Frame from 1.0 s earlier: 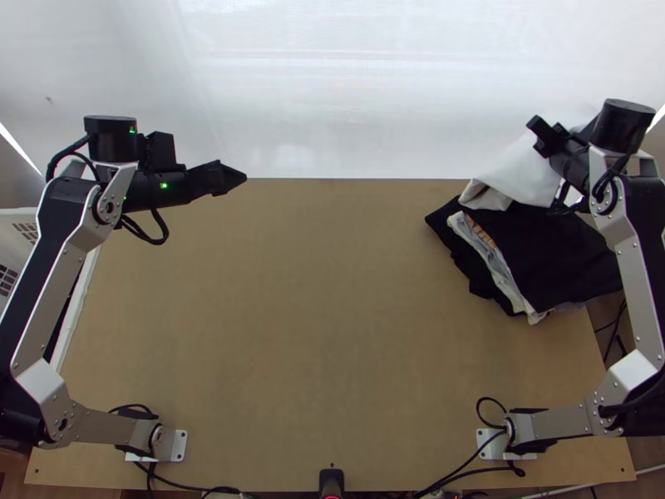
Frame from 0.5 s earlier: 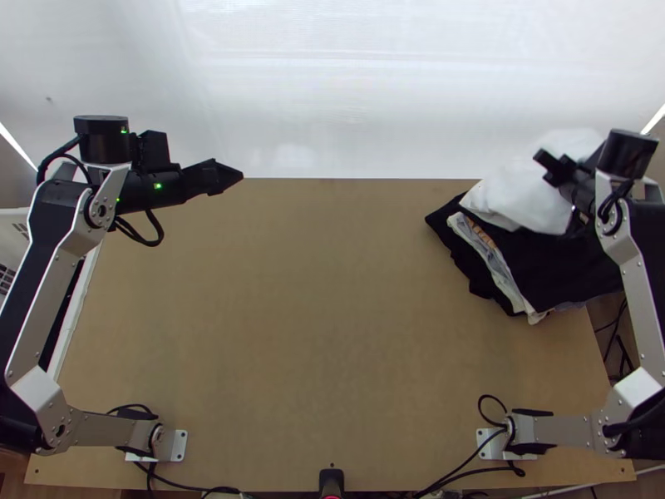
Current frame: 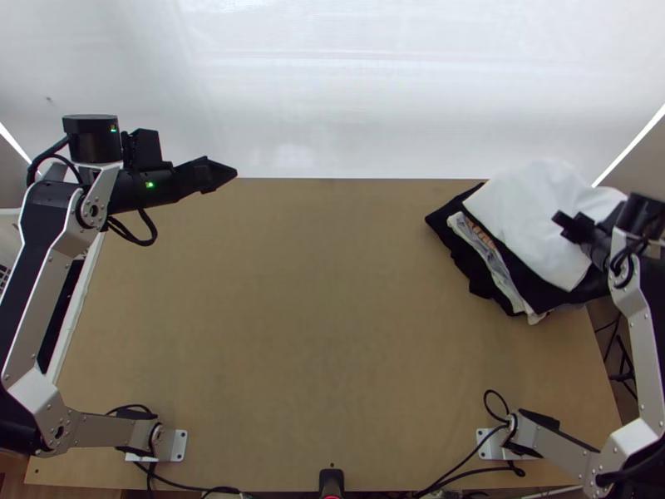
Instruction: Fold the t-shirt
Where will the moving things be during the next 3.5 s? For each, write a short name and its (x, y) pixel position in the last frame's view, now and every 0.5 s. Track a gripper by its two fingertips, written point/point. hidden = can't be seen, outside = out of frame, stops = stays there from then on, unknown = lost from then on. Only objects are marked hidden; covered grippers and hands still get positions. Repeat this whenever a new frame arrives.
white folded t-shirt: (547, 221) (555, 235) (554, 235) (543, 235) stops
robot's left gripper: (212, 182)/(239, 174) (206, 178)/(233, 168) (201, 168)/(227, 158) (187, 172)/(214, 161) (110, 160)/(151, 156) (39, 275)/(91, 270) (84, 299)/(129, 291) (109, 303)/(151, 297)
robot's right gripper: (573, 221)/(587, 229) (595, 249)/(637, 271) (604, 202)/(652, 222) (556, 228)/(597, 242) (582, 173)/(639, 186) (601, 274)/outside (521, 293)/(567, 300) (481, 300)/(524, 297)

